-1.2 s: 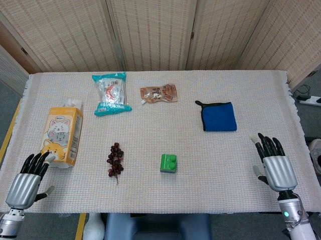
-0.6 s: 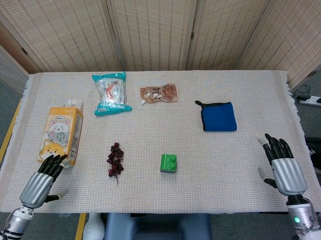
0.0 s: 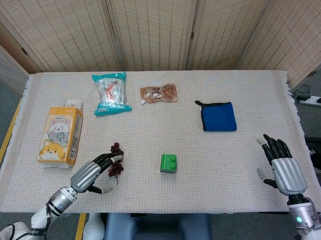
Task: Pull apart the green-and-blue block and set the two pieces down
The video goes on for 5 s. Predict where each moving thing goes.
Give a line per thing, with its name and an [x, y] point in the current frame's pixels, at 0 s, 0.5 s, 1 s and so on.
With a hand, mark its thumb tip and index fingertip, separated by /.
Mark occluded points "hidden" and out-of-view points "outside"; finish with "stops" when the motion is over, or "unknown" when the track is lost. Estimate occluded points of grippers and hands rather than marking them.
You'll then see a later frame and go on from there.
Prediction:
green block: [169, 163] [169, 163] [169, 163] [169, 163] [169, 163] [167, 161] [166, 160] [160, 158] [152, 157] stops
blue block: [168, 166] [168, 166] [168, 166] [168, 166] [168, 166] [167, 164] [167, 161] [165, 161] [158, 159] stops
left hand: [112, 188]/[122, 157] [137, 175]/[144, 143] [150, 176]/[157, 145] [159, 176]/[165, 146] [160, 173]/[164, 143] [161, 171]/[163, 146] [161, 169]/[161, 151] [155, 170]/[154, 150] [147, 169]/[146, 148] stops
right hand: [258, 169]/[255, 136] [262, 167]/[261, 136] [261, 167]/[259, 137] [258, 169]/[254, 139] [257, 169]/[252, 140] [256, 169]/[252, 139] [256, 169]/[252, 139] [248, 167]/[245, 139] [217, 165]/[214, 137] [185, 168]/[178, 140] [172, 171]/[164, 141]

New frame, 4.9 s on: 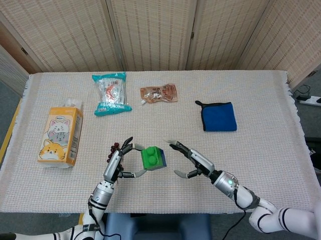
green block: [152, 158] [153, 157] [154, 158] [154, 157] [148, 150] [133, 157] [130, 161] stops
blue block: [158, 159] [159, 158] [160, 160] [160, 161] [168, 160] [204, 152] [216, 154] [212, 145] [209, 139] stops
left hand: [146, 170]/[145, 149] [147, 169]/[146, 148] [148, 170]/[147, 149] [148, 169]/[147, 148] [143, 162]/[141, 141] [128, 167]/[127, 149] [127, 170]/[126, 153] [128, 169]/[126, 145] [115, 169]/[116, 141] [80, 175]/[83, 146] [55, 181]/[55, 150]
right hand: [174, 171]/[167, 141] [164, 170]/[156, 141] [160, 170]/[157, 146] [161, 170]/[160, 148] [170, 169]/[167, 149] [207, 161]/[203, 141] [219, 163]/[214, 145] [221, 162]/[212, 138] [234, 160]/[224, 130] [247, 164]/[239, 134] [252, 169]/[246, 140]

